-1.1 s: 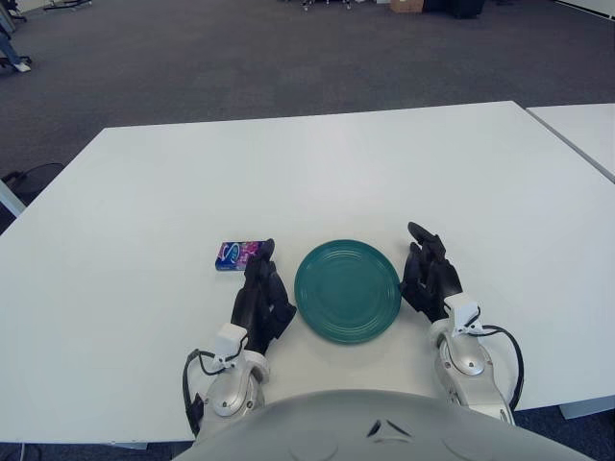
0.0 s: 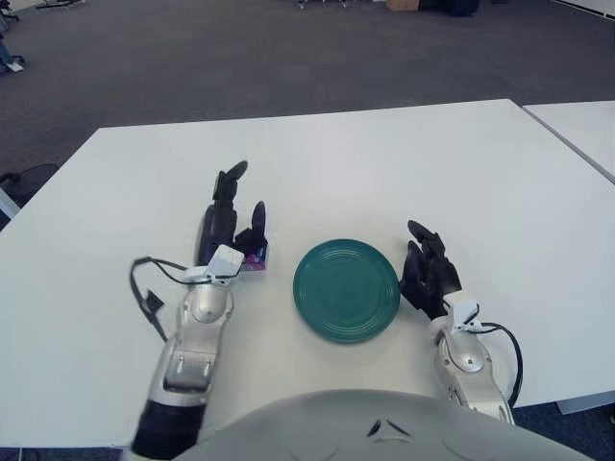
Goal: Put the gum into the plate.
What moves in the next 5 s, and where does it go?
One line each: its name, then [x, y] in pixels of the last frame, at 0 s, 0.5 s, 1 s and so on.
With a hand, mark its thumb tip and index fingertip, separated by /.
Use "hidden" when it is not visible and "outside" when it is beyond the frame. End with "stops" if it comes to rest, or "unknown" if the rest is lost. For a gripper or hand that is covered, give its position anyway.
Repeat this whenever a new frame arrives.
blue and pink gum pack: [242, 255] [242, 255] [242, 255] [242, 255] [242, 253] [241, 250] [238, 240] [232, 240] [241, 235] [267, 223] [292, 220]
left robot hand: [261, 203]/[246, 161] [272, 223]/[265, 175] [266, 246]/[276, 204] [256, 269]/[270, 226] [255, 272]/[272, 229] [250, 269]/[271, 229] [240, 257]/[267, 230] [228, 261]/[260, 235] [237, 258]/[269, 231] [264, 248]/[297, 217] [291, 246]/[324, 214]

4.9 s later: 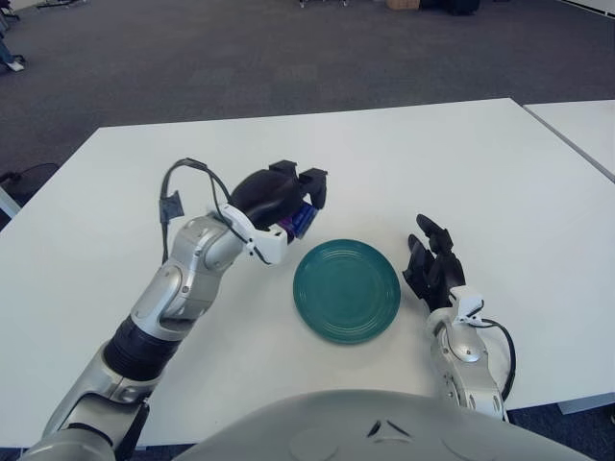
blue and pink gum pack: [287, 213] [311, 245] [331, 273] [335, 281] [341, 286] stops
left robot hand: [286, 240]/[319, 206] [308, 271]/[342, 242] [326, 297]/[361, 273] [331, 304]/[363, 281] [346, 307]/[375, 270] [357, 304]/[381, 253] [353, 286]/[363, 223] [309, 263]/[310, 221] [265, 240]/[257, 219] [264, 246]/[257, 225] [268, 254]/[261, 228]
right robot hand: [411, 235]/[418, 215] [412, 236]/[418, 216] [413, 236]/[416, 216] [410, 237]/[408, 218] [404, 251]/[405, 221] [409, 240]/[406, 220] [410, 241]/[409, 220] [410, 243]/[411, 222] [410, 244]/[413, 225] [409, 244]/[414, 225] [407, 248]/[410, 225]

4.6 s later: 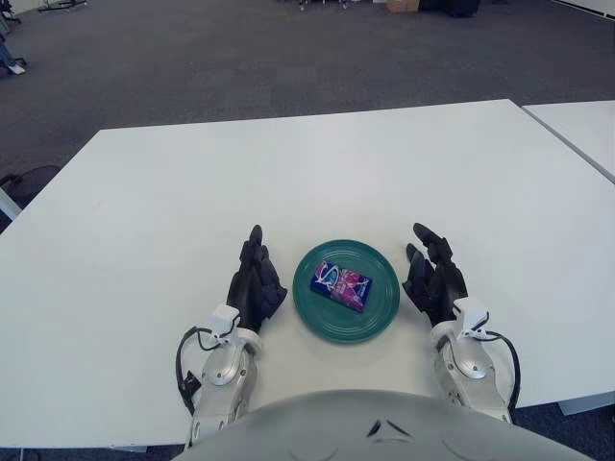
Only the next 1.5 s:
left robot hand: [264, 247]/[258, 226] [269, 256]/[262, 228] [274, 265]/[266, 231] [278, 273]/[270, 232]
right robot hand: [408, 244]/[414, 225] [406, 249]/[409, 225] [404, 254]/[404, 225] [403, 258]/[400, 226]

